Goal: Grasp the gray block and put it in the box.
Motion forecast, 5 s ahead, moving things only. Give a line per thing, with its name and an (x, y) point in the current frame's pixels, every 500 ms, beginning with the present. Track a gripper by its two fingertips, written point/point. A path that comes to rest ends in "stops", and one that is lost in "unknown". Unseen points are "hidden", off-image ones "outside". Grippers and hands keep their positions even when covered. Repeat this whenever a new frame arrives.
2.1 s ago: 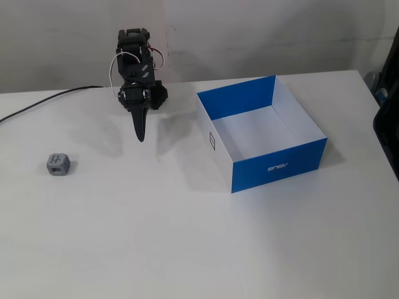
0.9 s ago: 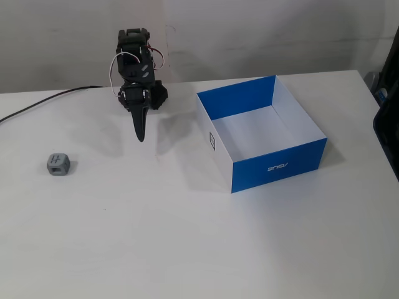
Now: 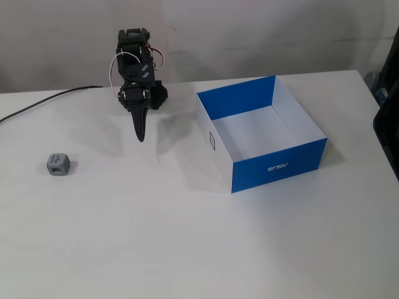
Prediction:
black robot gripper: (141, 141)/(142, 141) (141, 141)/(142, 141) (144, 141)/(145, 141) (147, 141)/(148, 141) (142, 140)/(143, 140) (111, 139)/(114, 140) (90, 134)/(97, 136) (73, 129)/(90, 134) (55, 127)/(83, 134) (44, 135)/(81, 144) (44, 148)/(82, 153)

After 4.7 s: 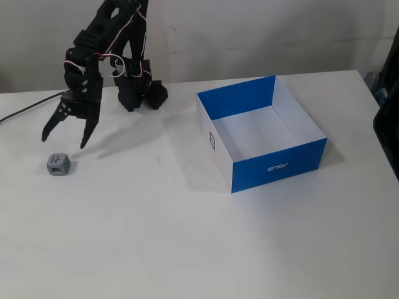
gray block: (59, 164) (59, 164) (59, 164) (59, 164) (65, 164) (71, 160) (82, 142) (112, 123) (146, 105) (173, 90) (194, 78)
black robot gripper: (43, 141)/(82, 148) (45, 152)/(83, 156) (43, 157)/(81, 161) (42, 162)/(81, 165) (53, 167)/(78, 168) (61, 165)/(82, 164) (73, 149)/(93, 145) (102, 132)/(119, 127) (136, 115)/(148, 111) (173, 96)/(170, 96) (202, 81)/(189, 86)

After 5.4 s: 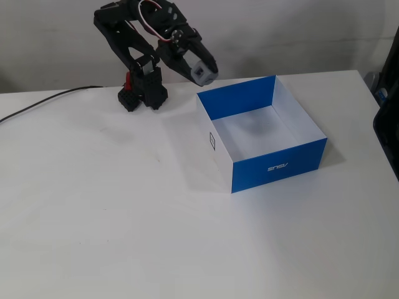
gray block: (204, 73) (224, 81) (243, 90) (263, 98) (288, 156) hidden hidden hidden hidden hidden hidden
black robot gripper: (216, 72)/(201, 86) (235, 74)/(219, 88) (253, 75)/(236, 89) (271, 76)/(253, 91) (271, 80)/(253, 93) (249, 84)/(245, 88) (204, 102)/(201, 106) (153, 109)/(153, 110) (124, 120)/(125, 120) (123, 141)/(125, 141) (119, 140)/(121, 141)

